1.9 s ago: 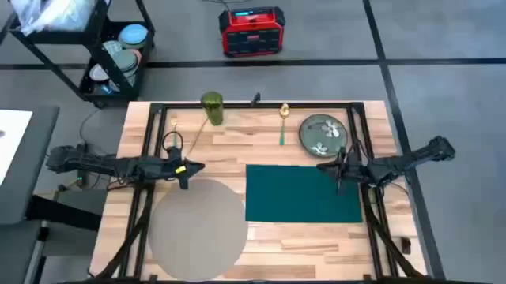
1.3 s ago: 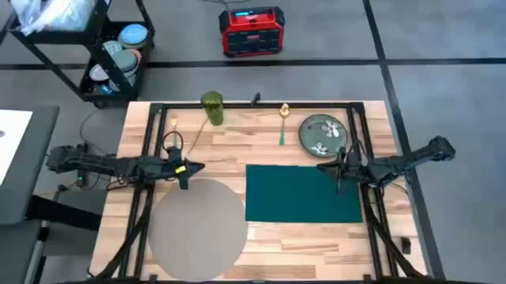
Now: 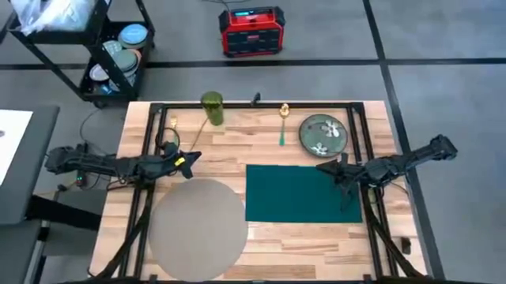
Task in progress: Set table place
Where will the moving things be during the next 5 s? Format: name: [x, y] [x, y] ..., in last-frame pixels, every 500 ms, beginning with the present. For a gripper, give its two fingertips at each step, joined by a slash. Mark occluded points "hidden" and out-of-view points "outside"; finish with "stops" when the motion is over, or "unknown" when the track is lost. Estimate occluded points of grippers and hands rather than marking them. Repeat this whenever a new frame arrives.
left gripper: [202, 153]/[202, 153] [202, 154]/[202, 154] [224, 154]/[224, 154] [246, 154]/[246, 154] [264, 157]/[264, 157] [264, 162]/[265, 161] [266, 166]/[268, 163] [255, 166]/[264, 158] [251, 178]/[263, 170] [247, 176]/[257, 168] [242, 175]/[251, 166]
right gripper: [315, 166]/[315, 166] [320, 179]/[320, 177] [323, 175]/[323, 173] [326, 171]/[326, 169] [327, 168]/[327, 166] [330, 173]/[330, 168] [325, 181]/[323, 174] [319, 177]/[315, 167] [329, 181]/[327, 170] stops

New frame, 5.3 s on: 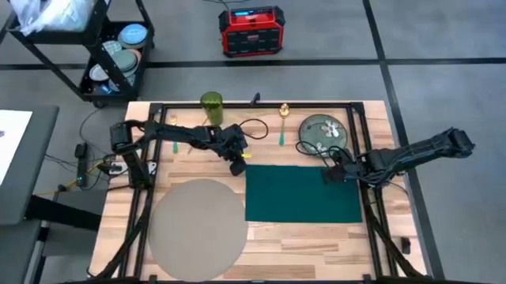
dark teal cloth napkin: [303, 193] [303, 193] [304, 193] [304, 194] [306, 196] [296, 193] [285, 191] [280, 190] [276, 186] [274, 182] [278, 179]
left gripper: [239, 174]/[247, 165] [244, 178]/[251, 170] [252, 179]/[256, 174] [255, 177]/[257, 175] [259, 181]/[262, 178] [245, 177]/[247, 174] [235, 176]/[237, 174] [230, 177]/[232, 175] [236, 169]/[238, 166] [244, 159]/[246, 157] [256, 150]/[258, 148]

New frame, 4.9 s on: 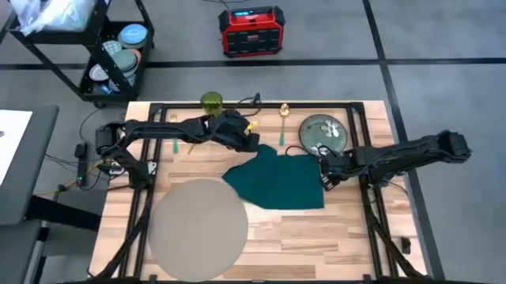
dark teal cloth napkin: [277, 179] [278, 179] [278, 180] [273, 179] [259, 174] [254, 173] [257, 172] [263, 173] stops
left gripper: [256, 150]/[258, 148] [256, 151]/[258, 148] [255, 154]/[256, 151] [236, 157]/[238, 155] [215, 155]/[217, 153] [220, 146]/[221, 143] [236, 148]/[237, 145] [252, 152]/[254, 150] [258, 149]/[259, 147] [264, 147]/[265, 144] [270, 147]/[271, 144]
right gripper: [325, 186]/[321, 176] [323, 186]/[319, 176] [318, 184]/[314, 174] [318, 185]/[314, 174] [317, 185]/[313, 175] [318, 185]/[314, 175] [319, 185]/[315, 175] [316, 185]/[312, 175] [310, 185]/[306, 176] [304, 186]/[300, 176] [304, 186]/[300, 177]

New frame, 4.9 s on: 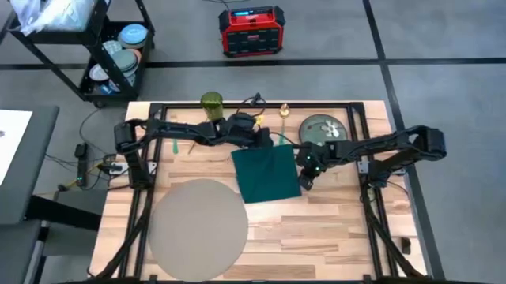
left gripper: [270, 146]/[271, 144] [270, 149]/[273, 145] [259, 152]/[263, 147] [248, 155]/[254, 149] [239, 158]/[246, 151] [240, 159]/[247, 152] [242, 160]/[247, 155] [247, 159]/[250, 155] [257, 160]/[260, 156] [265, 169]/[268, 165] [269, 174]/[271, 171]

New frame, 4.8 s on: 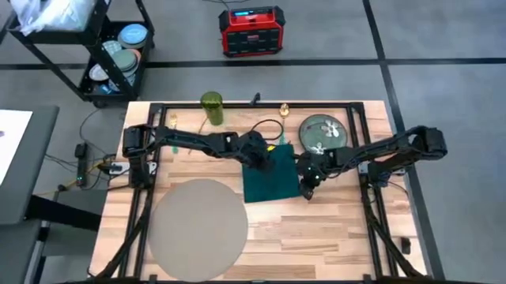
left gripper: [268, 170]/[270, 167] [270, 180]/[273, 177] [270, 185]/[273, 182] [262, 177]/[265, 174] [254, 169]/[259, 164] [251, 161]/[259, 154] [248, 156]/[257, 148] [246, 155]/[253, 148] [249, 155]/[253, 151] [251, 156]/[254, 153] [246, 159]/[248, 157]

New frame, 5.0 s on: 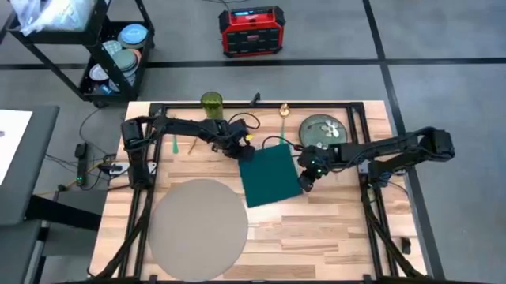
dark teal cloth napkin: [269, 174] [261, 173] [261, 169] [263, 166] [256, 165] [245, 164] [236, 161] [241, 157] [248, 154] [252, 152] [255, 153]
left gripper: [246, 159]/[248, 157] [239, 158]/[241, 155] [243, 149]/[245, 147] [248, 144]/[250, 142] [243, 143]/[244, 141] [233, 142]/[234, 140] [226, 140]/[228, 137] [236, 135]/[238, 133] [245, 131]/[247, 129] [252, 131]/[254, 129] [259, 137]/[263, 133]
right gripper: [304, 189]/[300, 179] [305, 189]/[300, 180] [305, 189]/[300, 180] [300, 183]/[295, 173] [297, 179]/[292, 170] stops

